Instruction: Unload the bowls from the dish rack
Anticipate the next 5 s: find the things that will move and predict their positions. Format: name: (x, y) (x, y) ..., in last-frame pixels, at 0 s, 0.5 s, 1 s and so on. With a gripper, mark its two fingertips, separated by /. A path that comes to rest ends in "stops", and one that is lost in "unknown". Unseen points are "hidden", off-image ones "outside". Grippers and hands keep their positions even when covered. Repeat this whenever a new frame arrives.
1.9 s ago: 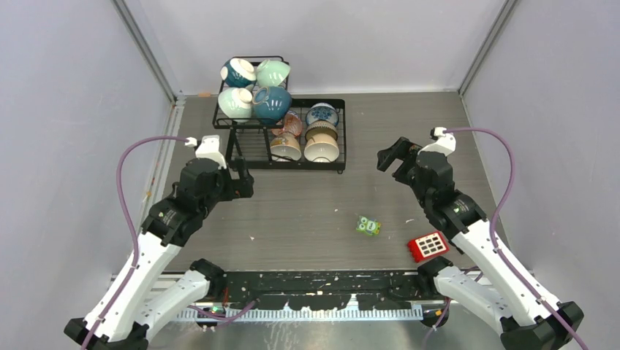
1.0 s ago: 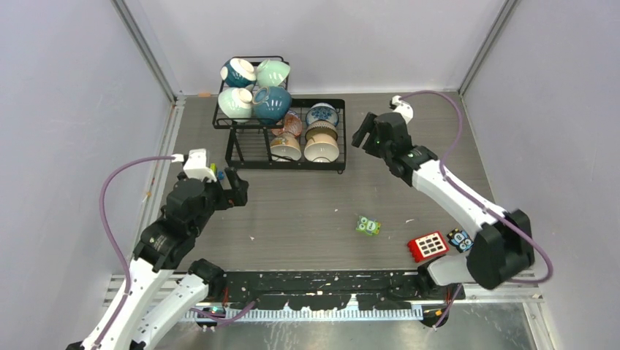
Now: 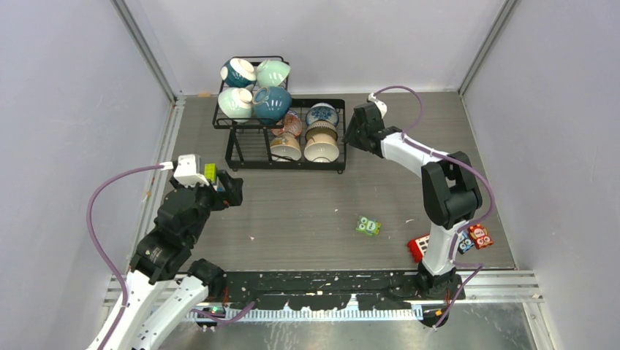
black wire dish rack: (279, 122) (279, 122) (279, 122) (281, 124) (290, 129) (304, 137) (318, 145) stops
blue bowl with tan interior: (272, 104) (272, 104) (272, 104) (274, 106) (284, 112) (300, 121) (315, 129) stops
mint green bowl: (272, 74) (272, 74) (272, 74) (274, 76) (285, 81) (301, 89) (316, 97) stops
teal and white bowl: (238, 73) (238, 73) (238, 73) (241, 74) (250, 79) (265, 86) (279, 93) stops
pale whitish-green bowl: (235, 103) (235, 103) (235, 103) (237, 105) (247, 110) (262, 118) (276, 126) stops
robot's right gripper: (344, 138)/(354, 142) (346, 143)/(354, 145) (346, 151)/(352, 152) (348, 152)/(349, 152) (361, 163)/(361, 163) (382, 180)/(383, 180) (388, 180)/(390, 181) (391, 164)/(414, 171) (387, 142)/(406, 148) (356, 115)/(361, 125) (348, 115)/(350, 125)

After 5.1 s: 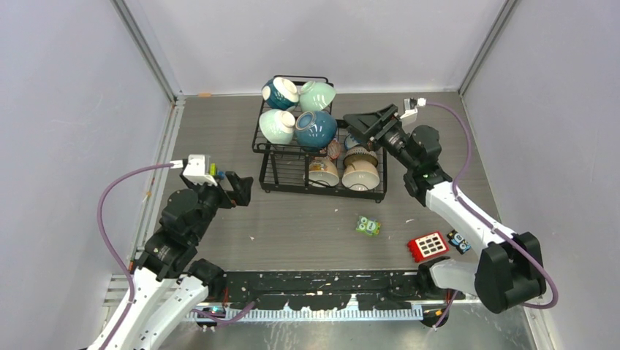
robot's right gripper: (345, 117)/(348, 127) (338, 121)/(340, 132) (337, 119)/(335, 129) (336, 120)/(333, 129) (335, 122)/(332, 129) (335, 123)/(332, 128) (332, 125)/(330, 129) (330, 125)/(328, 127) stops

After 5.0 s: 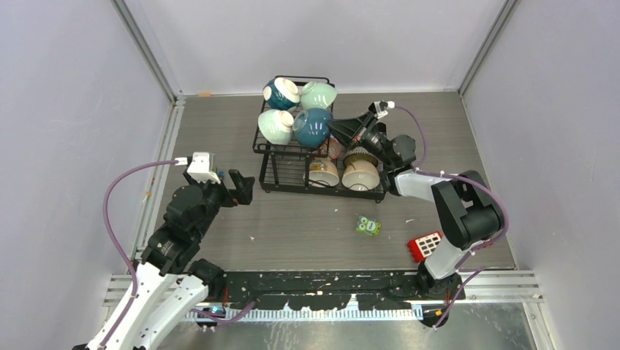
blue bowl with tan interior: (313, 128) (315, 125) (315, 123) (315, 120) (314, 114) (316, 137) (326, 176) (335, 196) (328, 214) (323, 219) (319, 224)
robot's left gripper: (224, 176)/(253, 177) (224, 176)/(253, 177) (223, 176)/(253, 177) (223, 176)/(252, 177) (222, 176)/(251, 176) (212, 170)/(242, 167) (197, 160)/(227, 155) (222, 172)/(249, 171) (257, 185)/(279, 188) (274, 202)/(298, 213) (279, 208)/(300, 219)
robot's right gripper: (327, 121)/(327, 123) (328, 118)/(327, 119) (329, 115)/(328, 116) (329, 112)/(328, 113) (328, 103)/(327, 104) (308, 123)/(309, 123) (322, 196)/(324, 193) (329, 208)/(330, 206) (318, 237)/(318, 234) (313, 246)/(313, 243) (311, 250)/(312, 247)

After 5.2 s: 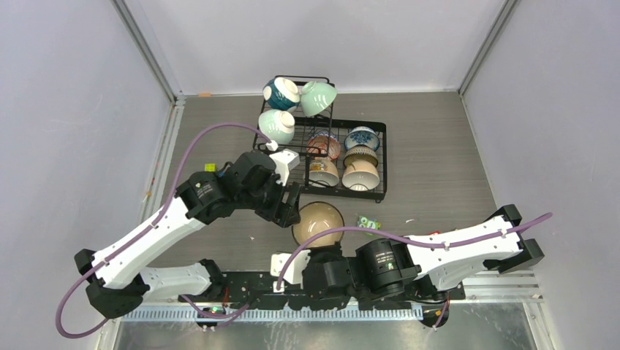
blue bowl with tan interior: (318, 225) (316, 225) (310, 224) (286, 219) (280, 221) (276, 222) (275, 222) (278, 223) (287, 226) (313, 206) (372, 158)
robot's left gripper: (282, 210)/(300, 220) (293, 219)/(302, 225) (296, 219)/(298, 219) (269, 213)/(270, 213) (256, 222)/(257, 222) (256, 224)/(258, 224) (256, 224)/(258, 223) (255, 223)/(256, 223) (244, 223)/(274, 218) (235, 212)/(264, 209) (220, 207)/(249, 205)
robot's right gripper: (311, 251)/(311, 248) (308, 251)/(308, 248) (301, 264)/(305, 238) (295, 204)/(325, 187) (306, 203)/(336, 202) (301, 209)/(315, 208) (294, 216)/(304, 214) (295, 218)/(299, 217) (306, 221)/(307, 221) (335, 205)/(336, 204) (401, 147)/(402, 147)

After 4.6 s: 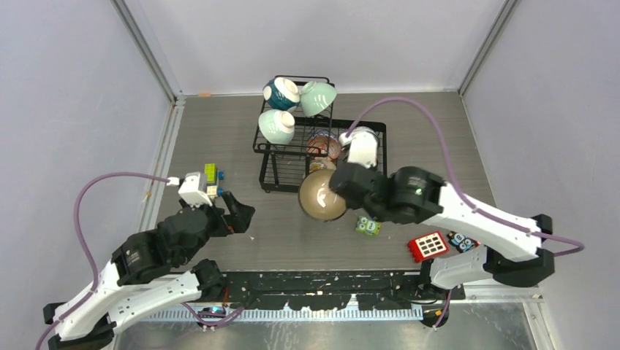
blue bowl with tan interior: (324, 195) (389, 145) (426, 124) (430, 132) (436, 128) (434, 130) (436, 130) (436, 130) (437, 130) (437, 130) hidden
robot's left gripper: (226, 210)/(255, 208) (219, 206)/(249, 204) (215, 207)/(245, 206) (214, 206)/(244, 204) (216, 206)/(246, 204) (215, 205)/(246, 204) (215, 205)/(246, 204) (215, 205)/(246, 204) (213, 205)/(244, 203) (211, 201)/(243, 200) (208, 195)/(242, 196)
robot's right gripper: (349, 187)/(350, 186) (422, 135)/(423, 135) (443, 139)/(444, 140) (444, 145)/(445, 145) (447, 140)/(448, 141) (447, 143)/(447, 143) (447, 136)/(451, 141) (445, 133)/(453, 144) (445, 112)/(458, 131) (398, 72)/(422, 89) (372, 124)/(391, 136)

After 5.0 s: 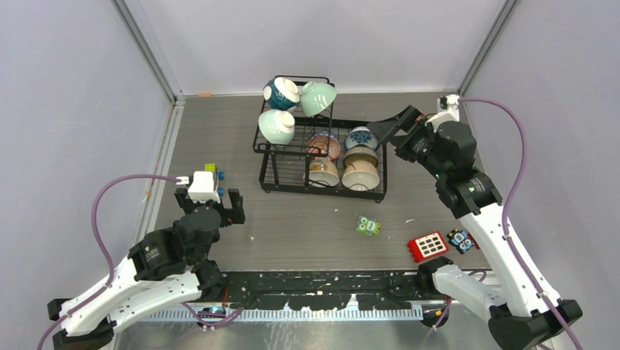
robot's right gripper: (370, 125)/(389, 137) (333, 116)/(361, 122) (342, 87)/(353, 102) (336, 85)/(341, 100) (333, 86)/(337, 100) (331, 88)/(332, 99) (329, 89)/(330, 98) (329, 91)/(329, 97) (327, 91)/(327, 97) stops

